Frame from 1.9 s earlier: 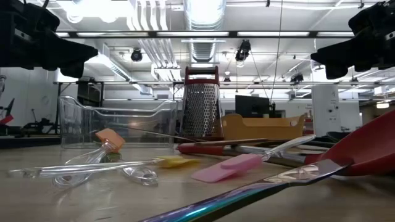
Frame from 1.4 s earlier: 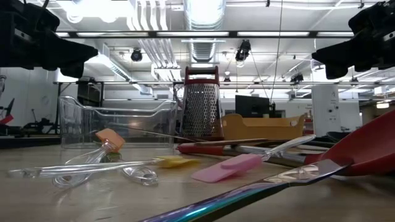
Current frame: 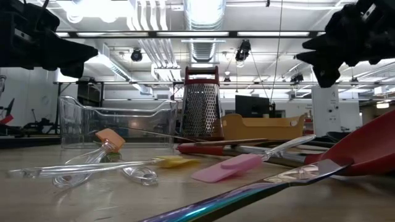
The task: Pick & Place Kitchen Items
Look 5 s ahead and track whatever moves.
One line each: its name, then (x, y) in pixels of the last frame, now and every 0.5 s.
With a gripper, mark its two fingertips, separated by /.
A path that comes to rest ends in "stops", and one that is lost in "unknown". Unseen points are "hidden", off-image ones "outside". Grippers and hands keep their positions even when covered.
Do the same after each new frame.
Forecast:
copper table knife: (231, 142) (231, 142) (231, 142) (231, 142) (231, 142) (232, 140) (234, 136) (237, 132) (238, 123) (238, 107) (241, 95)
robot's right gripper: (300, 50)/(295, 60) (267, 70)/(262, 80) (242, 94)/(236, 99) (252, 125)/(241, 124) (267, 144)/(253, 140) (258, 146)/(249, 142) (256, 146)/(252, 144) (254, 142)/(251, 141) (252, 124)/(250, 123) (246, 108)/(244, 107) (244, 91)/(243, 90)

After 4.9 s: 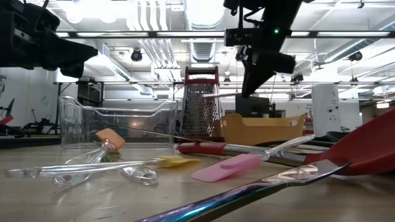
copper table knife: (238, 94) (251, 100) hidden hidden hidden hidden hidden hidden hidden hidden hidden
robot's right gripper: (246, 95)/(245, 93) (245, 96)/(246, 95) (247, 109)/(248, 108) (251, 118)/(253, 116) (251, 118)/(252, 117) (223, 101)/(224, 100) (220, 91)/(218, 92) (219, 121)/(216, 120) (215, 150)/(212, 146) (206, 151)/(205, 149) (201, 138)/(200, 138)

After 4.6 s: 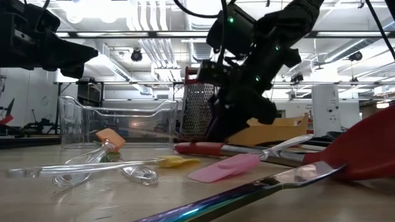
gold table knife: (174, 136) (174, 137) (174, 138) (174, 138) (174, 138) (175, 138) (209, 118) (246, 95) (259, 103) hidden hidden
robot's right gripper: (204, 146)/(203, 145) (202, 136)/(202, 135) (207, 135)/(206, 135) (211, 142)/(209, 139) (212, 155)/(209, 151) (210, 152)/(210, 151) (214, 124)/(213, 123) (245, 98)/(246, 97) (265, 108)/(267, 107) (269, 125)/(271, 123) (266, 121)/(267, 120)

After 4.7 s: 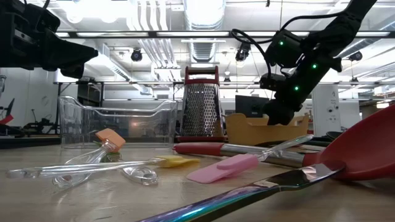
iridescent table knife: (346, 152) (346, 152) (346, 152) (346, 152) (346, 152) (346, 152) (346, 152) (346, 152) (346, 152) (346, 147) (339, 126)
robot's right gripper: (269, 125)/(271, 124) (261, 113)/(262, 112) (265, 106)/(266, 105) (290, 102)/(285, 101) (346, 104)/(330, 107) outside outside outside outside outside outside/(394, 142)

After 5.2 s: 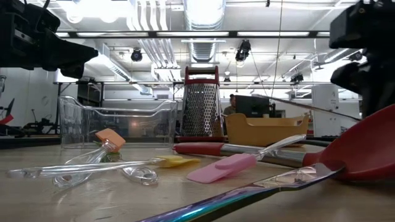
iridescent table knife: (333, 113) (302, 104) (273, 95) (256, 92) (257, 94) (259, 98) (264, 107) hidden hidden hidden hidden
robot's right gripper: (373, 134)/(367, 133) (313, 116)/(310, 115) (268, 98)/(268, 97) (256, 95)/(257, 94) (257, 97)/(259, 96) (259, 101)/(260, 99) (266, 112)/(268, 110) (268, 116)/(270, 114) (267, 116)/(268, 115) (254, 110)/(256, 108) (249, 106)/(252, 103)

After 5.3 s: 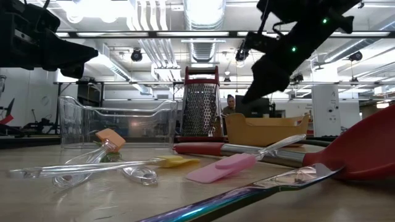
iridescent table knife: (239, 196) (239, 196) (239, 196) (239, 196) (239, 196) (239, 196) (239, 196) (235, 196) (223, 197) (205, 193) (184, 184)
red serving spoon: (313, 155) (313, 155) (313, 155) (313, 155) (313, 155) (313, 155) (313, 155) (315, 156) (320, 157) (324, 157) (325, 157)
robot's right gripper: (243, 102)/(246, 99) (231, 82)/(230, 82) (230, 36)/(224, 45) outside/(190, 20) (216, 65)/(196, 72) (285, 152)/(241, 136) (264, 193)/(226, 166) (268, 215)/(239, 192) (262, 214)/(249, 204) (246, 195)/(238, 189) (241, 181)/(234, 175)

